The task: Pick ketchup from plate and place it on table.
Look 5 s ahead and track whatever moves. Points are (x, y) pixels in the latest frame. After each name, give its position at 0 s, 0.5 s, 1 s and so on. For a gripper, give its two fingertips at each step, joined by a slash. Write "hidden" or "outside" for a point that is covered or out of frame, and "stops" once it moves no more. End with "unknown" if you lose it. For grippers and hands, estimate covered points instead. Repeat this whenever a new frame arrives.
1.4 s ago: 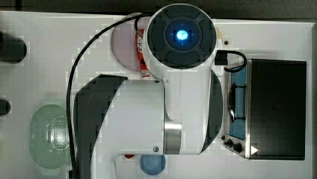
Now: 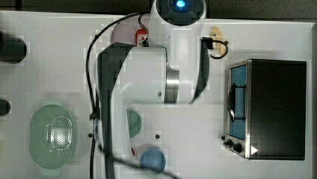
red ketchup bottle: (143, 49) (143, 49) (143, 49) (143, 49) (143, 49) (143, 47) (149, 48) (157, 52) (162, 64) (162, 86) (163, 109)
gripper: (174, 77)/(153, 58) (165, 67)/(144, 56) (161, 58)/(141, 54) (157, 54)/(138, 53) (154, 53)/(138, 53) (153, 51)/(139, 49) (152, 49)/(136, 46) (165, 53)/(144, 49) (185, 84)/(166, 78) (177, 111)/(162, 106) (174, 117)/(157, 112)

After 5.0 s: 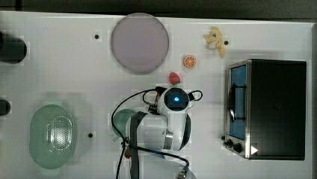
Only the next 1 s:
gripper: (175, 117)/(157, 112) (178, 109)/(157, 101) (181, 102)/(153, 82)

